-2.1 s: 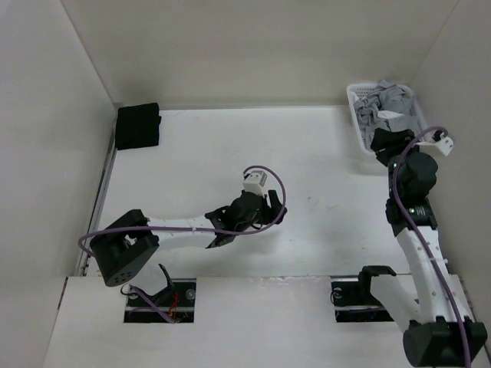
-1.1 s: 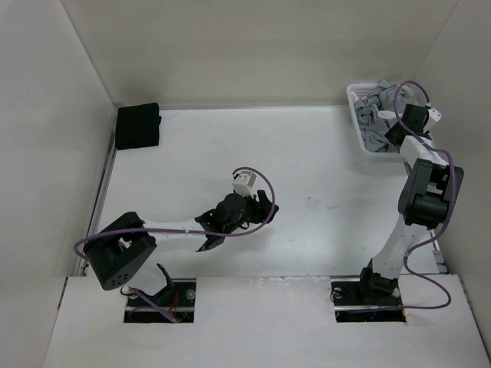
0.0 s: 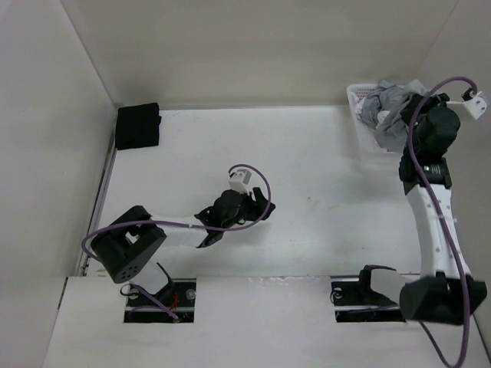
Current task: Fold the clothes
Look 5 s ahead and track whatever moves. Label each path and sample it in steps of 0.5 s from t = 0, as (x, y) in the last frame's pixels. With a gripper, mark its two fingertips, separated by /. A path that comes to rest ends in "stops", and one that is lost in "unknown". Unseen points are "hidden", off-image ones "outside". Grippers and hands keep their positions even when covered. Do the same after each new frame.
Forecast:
gray tank top: (395, 115) (342, 147) (274, 188) (267, 192) (267, 192) (267, 192) (267, 192) (267, 192) (267, 191) (263, 191) (238, 194)
robot's left gripper: (261, 204)/(274, 205) (232, 187)/(244, 185) (195, 191)/(204, 184) (215, 221)/(227, 219) (230, 220)/(233, 220) (218, 201)/(225, 200) (209, 196)/(221, 191) (221, 194)/(230, 190) (225, 187)/(227, 186) (220, 186)/(223, 185) (202, 152)/(204, 151)
robot's right gripper: (418, 95)/(418, 95) (343, 103)/(343, 103) (280, 166)/(289, 169) (289, 214)/(297, 215) (303, 218)/(315, 220) (263, 219)/(277, 218) (231, 234)/(244, 231) (245, 236)/(245, 236) (235, 231)/(247, 229) (234, 224)/(234, 224) (272, 186)/(272, 186)

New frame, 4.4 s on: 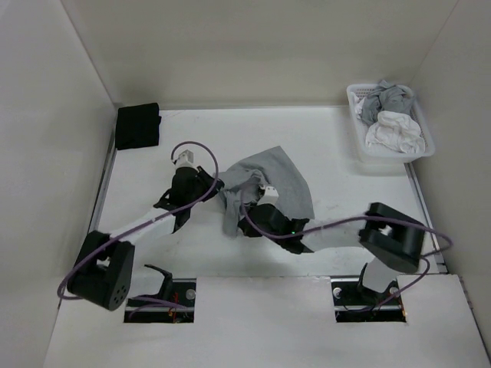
gray tank top: (268, 190) (243, 193) (219, 196) (222, 188) (226, 179) (226, 177) (226, 177) (226, 177) (226, 177) (225, 188) (222, 219)
robot's left gripper: (219, 183)/(221, 182) (198, 150)/(200, 150) (193, 132)/(195, 132) (201, 121)/(209, 115) (225, 186)/(228, 185) (221, 231)/(229, 232) (221, 232)/(228, 232) (221, 233)/(228, 233) (224, 225)/(226, 225) (181, 194)/(183, 193) (175, 183)/(177, 182)
robot's right gripper: (239, 222)/(239, 222) (279, 185)/(279, 185) (295, 155)/(295, 155) (279, 89)/(284, 91) (265, 190)/(265, 190) (270, 224)/(273, 224) (268, 226)/(271, 226) (264, 229)/(267, 229) (252, 230)/(258, 230) (250, 235)/(250, 235) (270, 228)/(270, 228)

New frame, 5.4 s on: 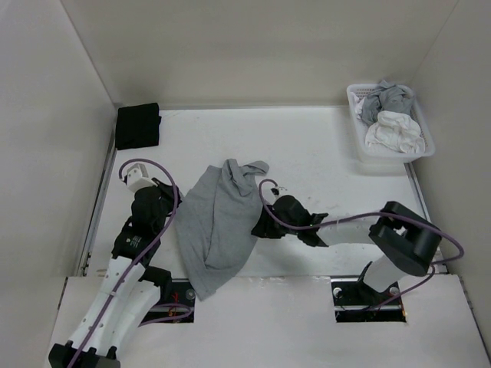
gray tank top: (219, 222) (234, 200) (243, 187) (243, 188) (243, 189) (243, 191) (243, 191) (243, 190) (241, 189) (240, 189) (241, 195)
robot's left gripper: (174, 188)/(176, 186) (185, 192)/(187, 191) (192, 211)/(194, 210) (194, 209)/(196, 208) (195, 209)/(197, 208) (192, 212)/(194, 210) (194, 213)/(195, 211) (189, 200)/(190, 198) (185, 188)/(186, 187) stops
robot's right gripper: (253, 232)/(258, 232) (270, 149)/(275, 152) (284, 203)/(289, 204) (290, 205)/(294, 206) (289, 210)/(289, 210) (291, 246)/(298, 247) (286, 211)/(293, 212) (265, 218)/(275, 216) (261, 226)/(273, 221) (261, 206)/(273, 204) (263, 178)/(263, 178)

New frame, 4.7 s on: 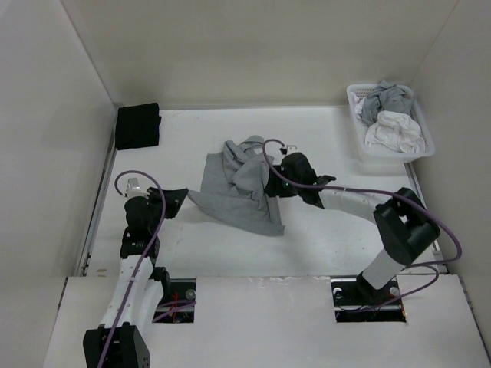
gray tank top: (240, 189) (242, 198) (244, 207) (245, 216) (247, 179) (247, 176) (247, 176) (247, 176) (250, 183) (247, 178) (229, 184)
robot's left gripper: (185, 191)/(186, 189) (187, 189)/(187, 188) (177, 185)/(178, 184) (175, 190)/(175, 188) (178, 199)/(178, 197) (177, 194)/(178, 193) (178, 196)/(179, 194) (178, 196)/(179, 194) (174, 162)/(175, 160) (112, 131)/(112, 132) (135, 98)/(136, 97)
robot's right gripper: (265, 191)/(276, 190) (263, 178)/(263, 178) (259, 204)/(259, 204) (272, 171)/(272, 171) (281, 142)/(285, 143) (277, 198)/(281, 199) (277, 188)/(281, 189) (280, 189)/(280, 189) (286, 176)/(286, 176) (365, 152)/(365, 152) (326, 104)/(326, 104)

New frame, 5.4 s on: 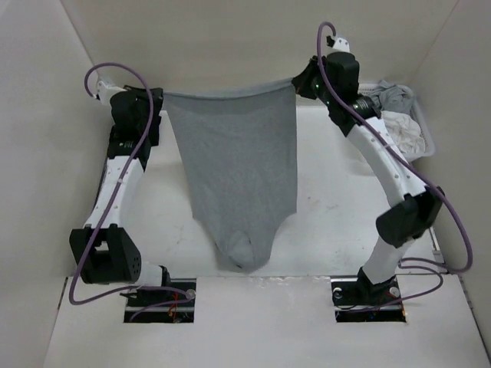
gray tank top: (236, 169) (243, 123) (243, 146) (240, 184) (241, 162) (241, 151) (242, 151) (242, 151) (242, 151) (240, 171) (239, 216)
robot's left gripper: (159, 90)/(160, 88) (118, 38)/(119, 36) (162, 178)/(163, 177) (164, 208)/(165, 206) (182, 147)/(183, 146) (180, 139)/(186, 131) (182, 186)/(188, 177) (189, 181)/(191, 177) (189, 180)/(190, 178) (175, 164)/(176, 163) (168, 163)/(169, 162)
robot's right gripper: (294, 78)/(294, 78) (328, 36)/(328, 36) (299, 201)/(299, 201) (289, 258)/(289, 258) (295, 151)/(295, 151) (290, 129)/(297, 134) (291, 180)/(294, 182) (289, 185)/(295, 189) (289, 185)/(289, 185) (300, 176)/(300, 176) (314, 176)/(314, 176)

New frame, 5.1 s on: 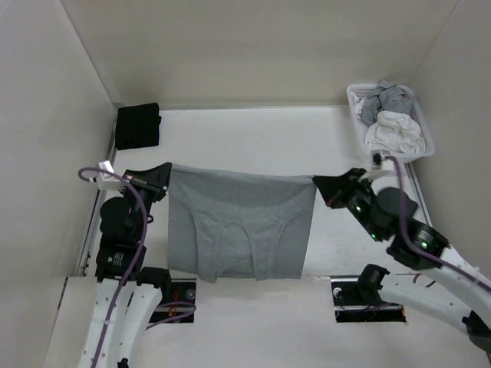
gray tank top: (239, 223) (242, 192) (242, 198) (244, 204) (247, 207) (253, 206) (270, 202) (267, 202) (262, 202) stops
robot's left gripper: (168, 163)/(169, 162) (183, 159)/(184, 158) (182, 175)/(183, 173) (179, 196)/(180, 195) (178, 208)/(181, 204) (193, 196)/(196, 193) (210, 195)/(214, 192) (211, 188)/(215, 185) (206, 188)/(209, 185) (214, 202)/(220, 198) (209, 200)/(219, 197)
robot's right gripper: (314, 175)/(314, 175) (297, 152)/(297, 152) (300, 179)/(300, 179) (304, 208)/(304, 208) (302, 219)/(309, 223) (296, 211)/(298, 211) (311, 189)/(311, 189) (265, 188)/(265, 188) (235, 200)/(239, 199) (303, 197)/(305, 197) (326, 191)/(335, 197)

